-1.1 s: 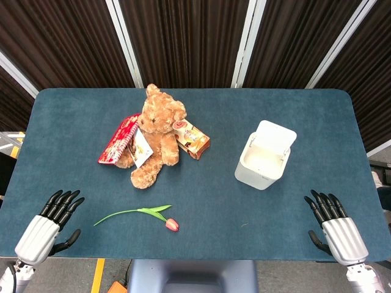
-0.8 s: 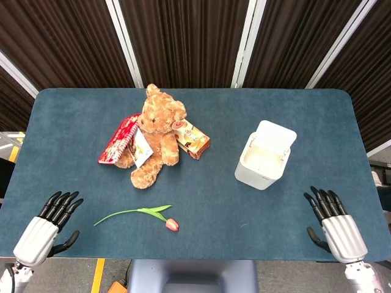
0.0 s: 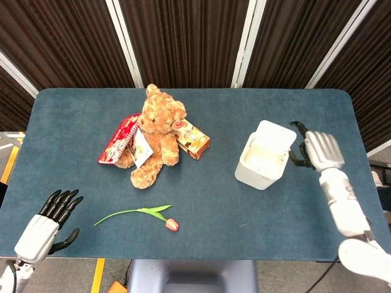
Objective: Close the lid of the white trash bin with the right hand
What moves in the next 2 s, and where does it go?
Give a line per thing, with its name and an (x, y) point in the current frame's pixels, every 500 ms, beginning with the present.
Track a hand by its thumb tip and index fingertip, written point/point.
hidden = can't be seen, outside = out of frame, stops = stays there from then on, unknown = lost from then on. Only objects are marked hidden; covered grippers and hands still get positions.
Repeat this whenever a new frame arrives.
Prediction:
white trash bin lid: (274, 137) (273, 137) (270, 143) (267, 153) (266, 155)
right hand: (291, 153)/(291, 123) (284, 150)/(282, 125) (281, 163)/(277, 137) (278, 184)/(271, 159) (280, 187)/(273, 153)

